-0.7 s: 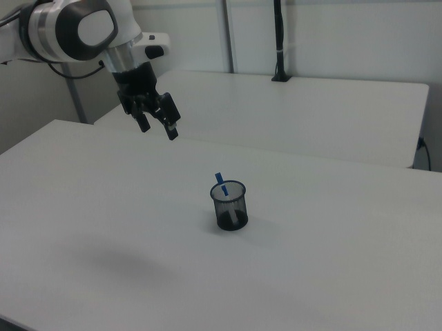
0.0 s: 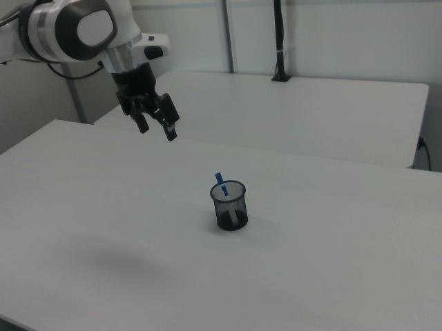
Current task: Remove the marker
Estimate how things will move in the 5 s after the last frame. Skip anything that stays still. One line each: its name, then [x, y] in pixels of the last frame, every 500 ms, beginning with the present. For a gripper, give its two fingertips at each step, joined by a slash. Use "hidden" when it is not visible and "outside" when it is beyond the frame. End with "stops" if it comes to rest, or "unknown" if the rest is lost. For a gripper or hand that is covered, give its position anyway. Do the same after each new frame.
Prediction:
blue and white marker: [227, 200] [227, 200] [227, 200] [227, 200] [227, 200] [229, 199] [230, 193] [231, 181] [183, 182] [131, 184] [120, 205]
gripper: [173, 138]/[148, 131] [175, 138]/[147, 134] [210, 145]/[178, 151] [233, 156]/[204, 164] [234, 169]/[207, 176] [234, 176]/[218, 180] [231, 178]/[225, 179] [232, 162]/[227, 164] [219, 136]/[214, 137] [150, 157]/[146, 156] [139, 207]/[136, 205]

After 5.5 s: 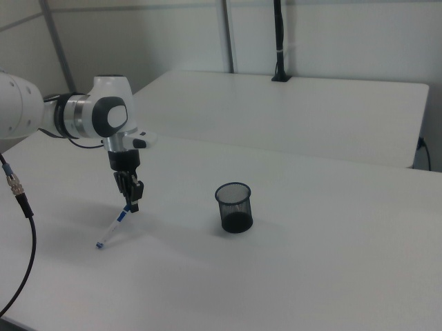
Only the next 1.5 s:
blue and white marker: [114, 226] [106, 220] [96, 211] [90, 205]
gripper: [136, 212]/[133, 210] [139, 211]/[128, 202] [140, 188]/[127, 177] [149, 152]/[129, 144]

